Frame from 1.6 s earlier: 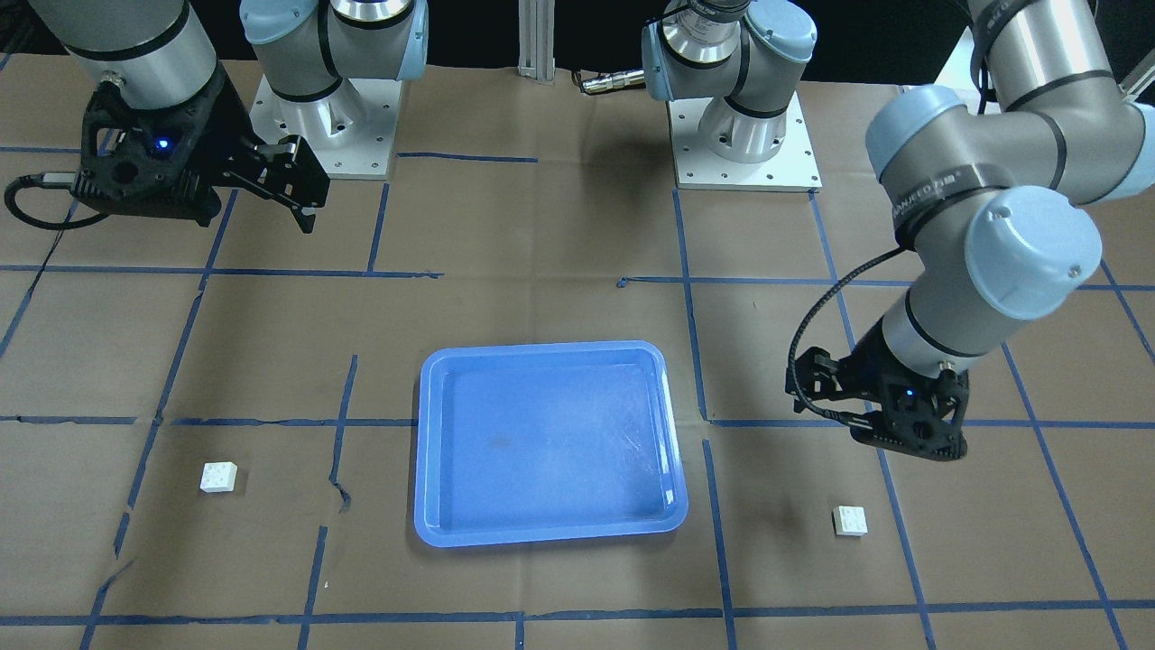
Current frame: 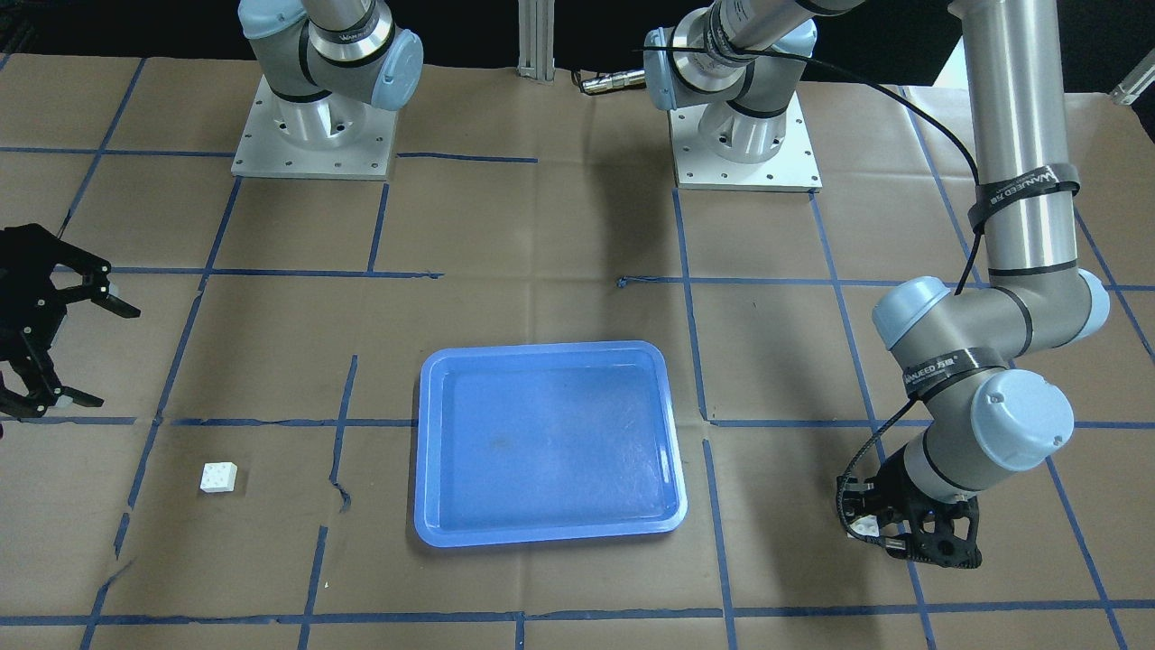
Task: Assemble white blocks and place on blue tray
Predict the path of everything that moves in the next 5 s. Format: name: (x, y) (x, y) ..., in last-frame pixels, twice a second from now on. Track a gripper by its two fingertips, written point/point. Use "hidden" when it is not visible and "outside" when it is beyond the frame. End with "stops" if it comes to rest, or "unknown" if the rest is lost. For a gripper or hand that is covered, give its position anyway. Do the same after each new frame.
white block: (218, 477) (218, 477) (218, 477) (218, 477) (218, 477) (220, 474) (210, 471) (238, 461) (333, 440) (429, 419) (487, 417)
white block: (864, 525) (769, 490) (673, 456) (593, 428) (572, 429) (561, 430) stops
robot's left gripper: (872, 521)/(845, 517) (844, 513)/(817, 504) (675, 463)/(657, 442) (594, 436)/(592, 411) (568, 442)/(567, 419) (564, 451)/(562, 407) (597, 408)/(590, 342) (654, 298)/(632, 232) (705, 260)/(641, 211) (749, 229)/(660, 216) (755, 213)/(666, 213)
robot's right gripper: (134, 317)/(97, 399) (150, 410)/(123, 487) (180, 448)/(160, 517) (212, 438)/(196, 504) (213, 443)/(199, 502) (216, 457)/(208, 491) (209, 466)/(202, 491) (220, 438)/(212, 465) (312, 400)/(307, 426) (428, 398)/(426, 424) (496, 415)/(495, 439)

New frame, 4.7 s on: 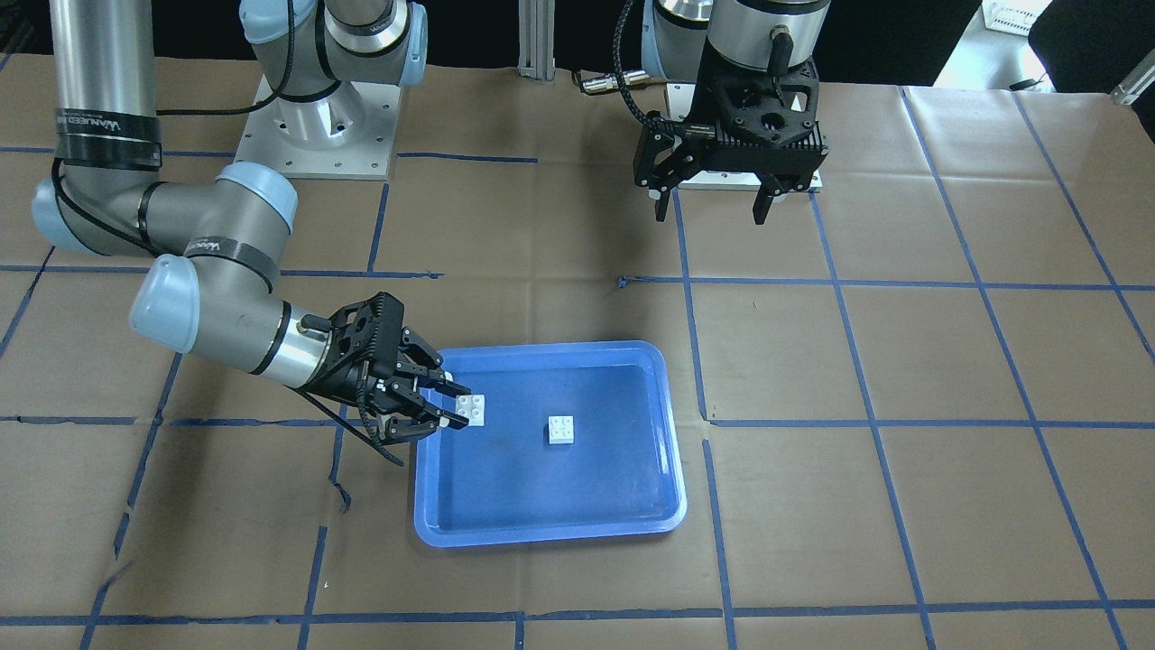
white block: (469, 410) (500, 422) (524, 432) (528, 432) stops
robot's left gripper: (752, 220)/(663, 216) (760, 210)/(670, 210) (767, 213)/(678, 214) stops
robot's right gripper: (467, 400)/(464, 425) (506, 423)/(504, 446) (521, 422)/(520, 445) (524, 421)/(524, 444) stops

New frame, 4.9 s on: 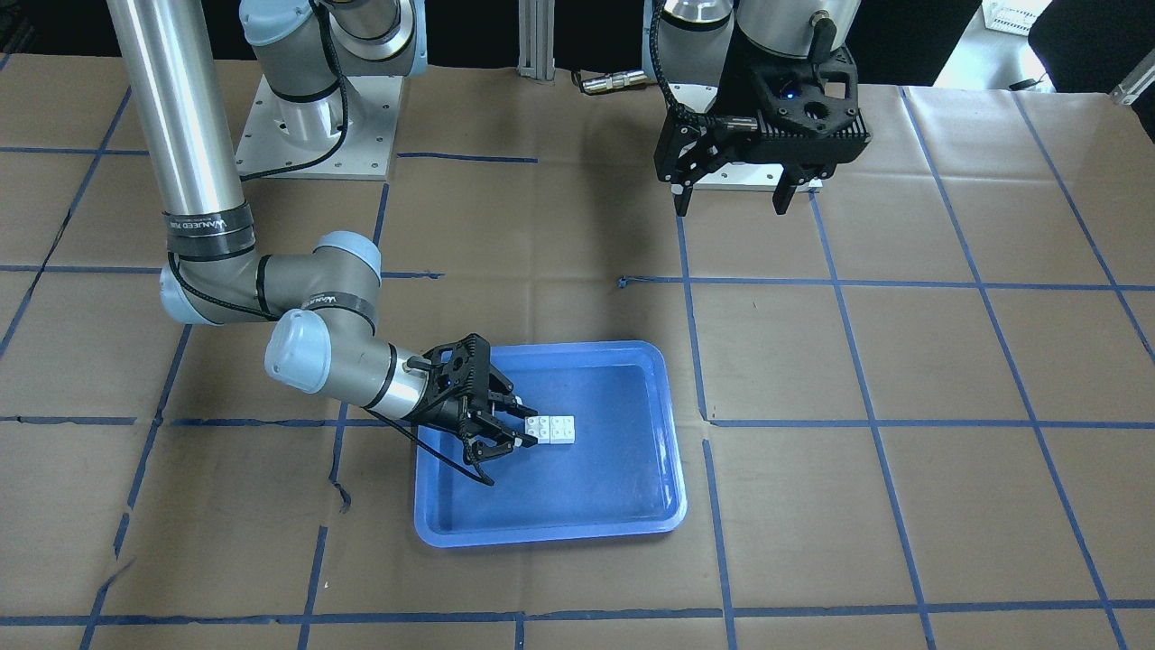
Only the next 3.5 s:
robot's right gripper: (533, 419)/(533, 442) (533, 416)/(533, 444) (533, 414)/(532, 446) (527, 408)/(518, 465) (488, 405)/(452, 469) (427, 375)/(363, 420) (381, 334)/(302, 351) (338, 285)/(249, 283)

